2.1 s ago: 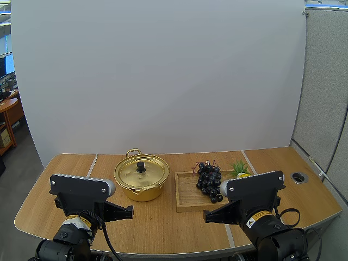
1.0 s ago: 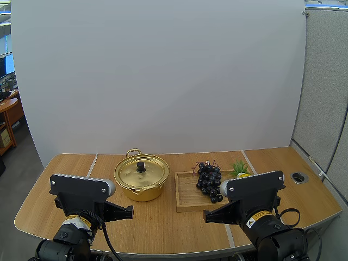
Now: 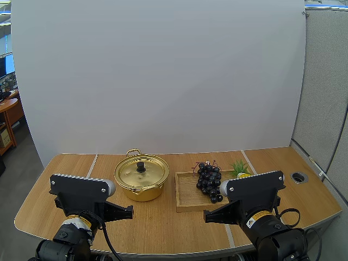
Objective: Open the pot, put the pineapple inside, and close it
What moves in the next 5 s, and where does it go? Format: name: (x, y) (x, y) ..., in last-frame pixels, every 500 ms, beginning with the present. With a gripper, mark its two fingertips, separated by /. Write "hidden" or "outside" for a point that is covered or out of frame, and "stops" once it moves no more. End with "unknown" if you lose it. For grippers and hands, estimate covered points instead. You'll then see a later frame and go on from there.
left gripper: (98, 197)/(101, 197) (90, 179)/(94, 179) (59, 128)/(63, 128) (41, 119)/(46, 119) (43, 122)/(47, 122) (75, 115)/(79, 115) (100, 127)/(103, 127) (106, 140)/(111, 141) (115, 147)/(123, 149) (123, 149)/(135, 153) (128, 148)/(141, 155)
right gripper: (236, 197)/(239, 196) (239, 184)/(243, 183) (255, 140)/(259, 140) (264, 124)/(269, 124) (263, 139)/(268, 139) (253, 139)/(258, 139) (231, 153)/(235, 153) (222, 153)/(240, 152) (216, 154)/(244, 151) stops

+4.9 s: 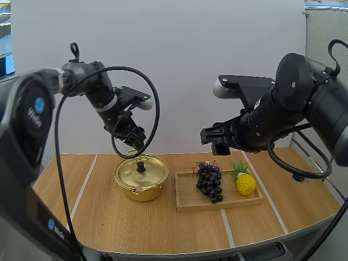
gold pot lid with black knob: (141, 171) (141, 171) (141, 171) (141, 171) (141, 171) (142, 171) (142, 171) (140, 143) (124, 61) hidden hidden
left gripper: (128, 144)/(141, 151) (130, 161)/(143, 167) (133, 166)/(145, 171) (135, 167)/(147, 172) (136, 168)/(146, 172) (137, 168)/(145, 172) (137, 168)/(144, 172) (136, 139)/(143, 143) (120, 58)/(128, 61) outside outside
right gripper: (215, 154)/(244, 151) (215, 154)/(244, 151) (215, 154)/(244, 151) (215, 154)/(244, 151) (215, 154)/(244, 151) (215, 154)/(244, 151) (215, 154)/(244, 151) (215, 154)/(244, 151) (215, 154)/(244, 151) (222, 156)/(250, 154) (230, 160)/(258, 158)

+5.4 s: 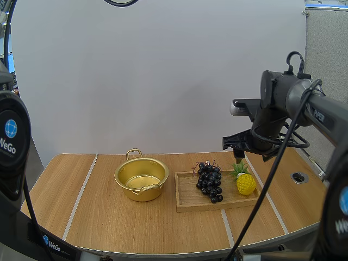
right gripper: (238, 163)/(264, 161) (241, 173)/(264, 171) (241, 174)/(262, 171) (237, 177)/(258, 173) (234, 178)/(255, 175) (235, 181)/(255, 178) (237, 187)/(257, 183) (237, 188)/(257, 185) (236, 189)/(256, 186) (235, 190)/(256, 187) (236, 186)/(255, 183)

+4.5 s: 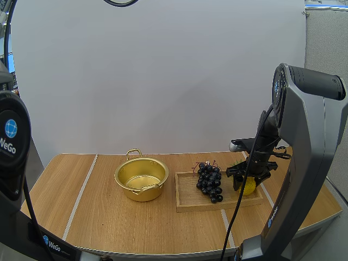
yellow toy pineapple: (244, 179) (243, 176) (242, 159) (220, 132) (171, 137) (147, 151) (147, 160) (146, 168) (145, 171) (144, 175) (143, 178)
right gripper: (235, 190)/(256, 187) (236, 186)/(255, 183) (234, 169)/(254, 165) (212, 142)/(235, 138) (165, 150)/(188, 141) (142, 166)/(161, 156) (142, 173)/(160, 163) (141, 181)/(159, 170) (141, 183)/(159, 174) (140, 186)/(159, 177) (139, 189)/(158, 181)

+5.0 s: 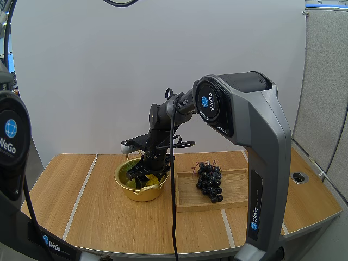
gold pot lid with black knob: hidden hidden hidden hidden hidden hidden hidden hidden hidden (109, 5) (119, 62)
left gripper: outside outside outside outside outside outside outside outside outside (104, 1)/(113, 4) (115, 56)/(124, 59)
right gripper: (139, 189)/(158, 181) (140, 188)/(159, 179) (148, 163)/(167, 156) (156, 138)/(176, 134) (164, 113)/(184, 111) (182, 150)/(204, 142) (199, 186)/(223, 174) (202, 191)/(225, 178) stops

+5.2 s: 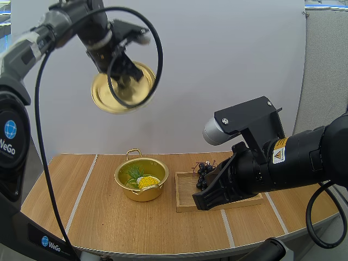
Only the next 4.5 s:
gold pot lid with black knob: (123, 88) (129, 118) (135, 149) (140, 167) (142, 169) stops
left gripper: (120, 81)/(128, 84) (126, 113)/(134, 116) (132, 145)/(140, 147) (136, 164)/(144, 167) (139, 166)/(146, 169) (139, 168)/(146, 170) (139, 169)/(146, 172) (134, 167)/(152, 175) (133, 146)/(153, 154) (125, 100)/(144, 107)

